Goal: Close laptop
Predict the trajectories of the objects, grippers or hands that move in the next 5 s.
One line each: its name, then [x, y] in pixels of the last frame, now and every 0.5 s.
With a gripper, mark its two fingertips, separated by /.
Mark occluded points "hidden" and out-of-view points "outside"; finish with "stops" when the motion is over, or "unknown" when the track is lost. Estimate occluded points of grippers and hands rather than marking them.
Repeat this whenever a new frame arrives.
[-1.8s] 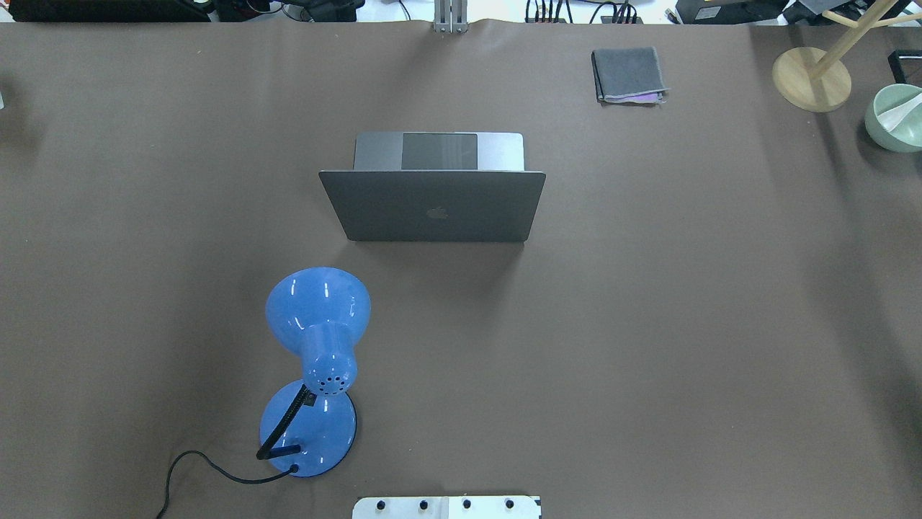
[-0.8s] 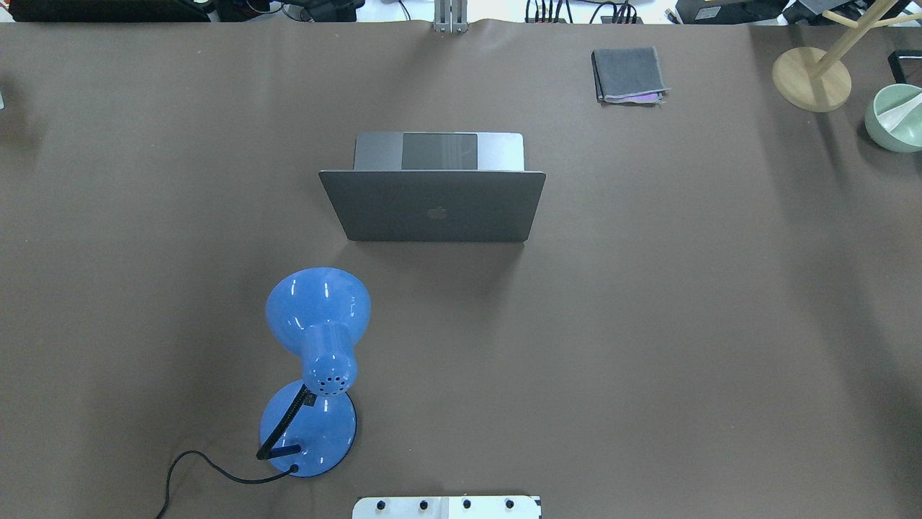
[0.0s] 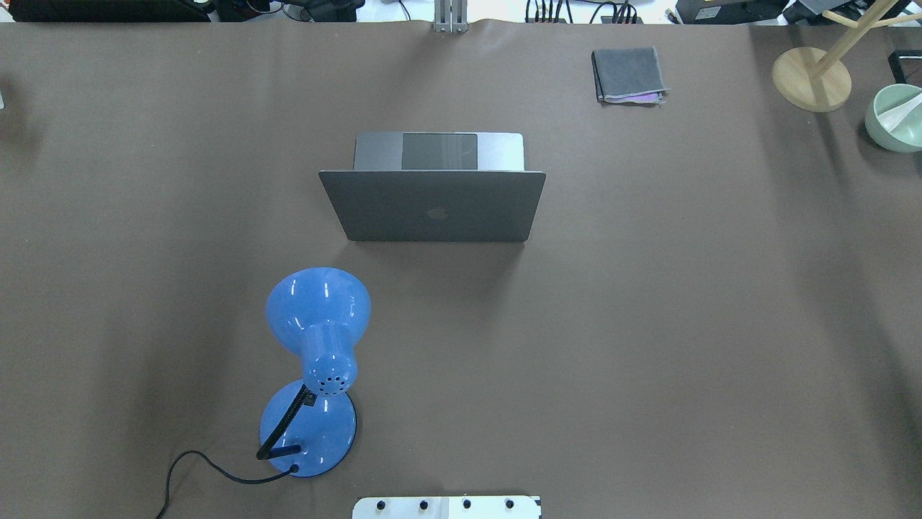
robot's left gripper: outside outside outside/[38, 125] [125, 154]/[170, 158] [193, 171]/[256, 174] [245, 177]/[311, 181] [292, 184]/[335, 186] [325, 198]/[325, 198] [336, 199]/[336, 199] [348, 199]/[348, 199] [359, 193]/[359, 193]
robot's right gripper: outside [885, 182]/outside [802, 188]/[852, 188] [751, 208]/[811, 212] [634, 225]/[704, 231] [554, 236]/[622, 244] [535, 235]/[565, 239] [522, 232]/[522, 232] [512, 216]/[512, 216] [502, 187]/[502, 187] [501, 170]/[501, 170]

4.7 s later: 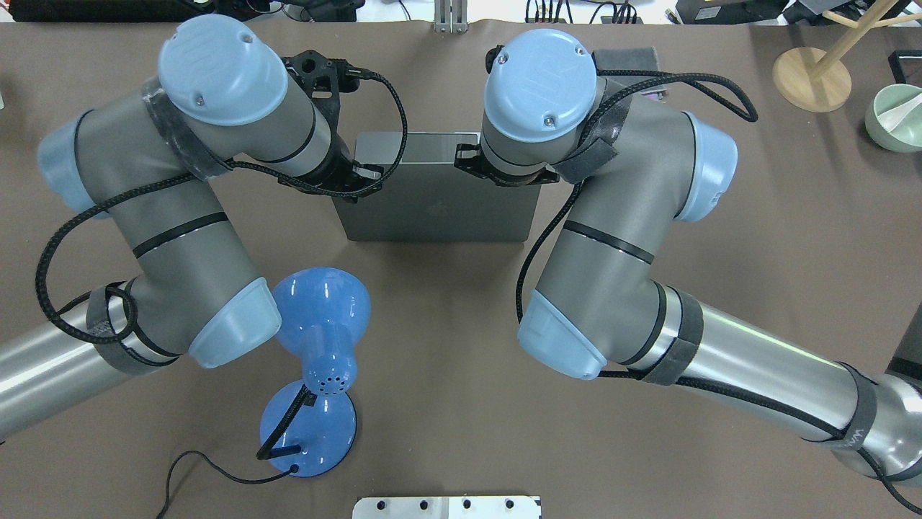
robot's left gripper: [353, 197]/[353, 197] [364, 188]/[364, 188] [364, 150]/[364, 150] [362, 118]/[362, 118] [360, 104]/[360, 104] [356, 101]/[356, 101] [355, 115]/[355, 115] [363, 134]/[363, 134] [365, 122]/[365, 122] [342, 87]/[348, 87] [173, 46]/[230, 51]
robot's right gripper: [500, 180]/[500, 180] [500, 163]/[500, 163] [500, 149]/[500, 149] [492, 131]/[492, 131] [486, 111]/[486, 111] [489, 109]/[489, 109] [487, 123]/[487, 123] [486, 130]/[486, 130] [486, 120]/[486, 120] [509, 84]/[514, 84] [630, 63]/[675, 61]

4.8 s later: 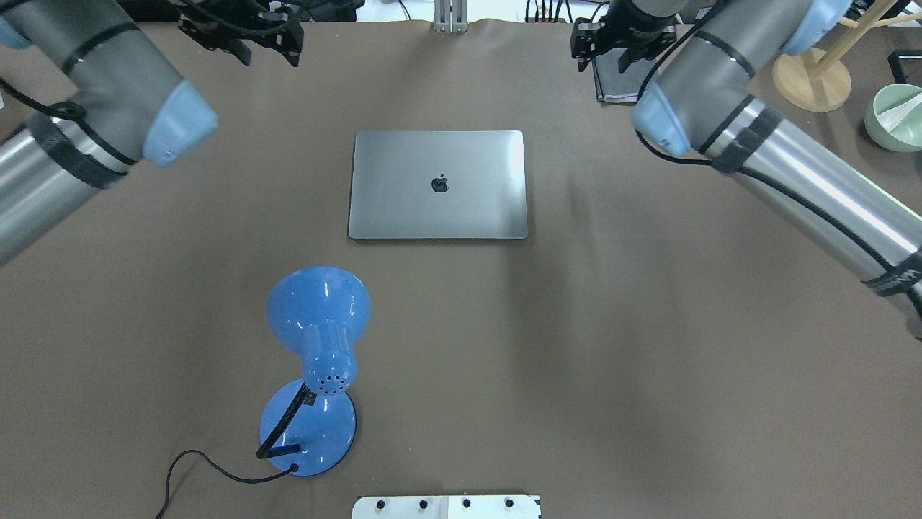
robot's left gripper: [254, 62]/[292, 64] outside/[44, 48] outside outside outside outside outside outside stops
robot's right gripper: [574, 68]/[604, 69] [774, 56]/[826, 51] outside outside outside outside outside outside stops

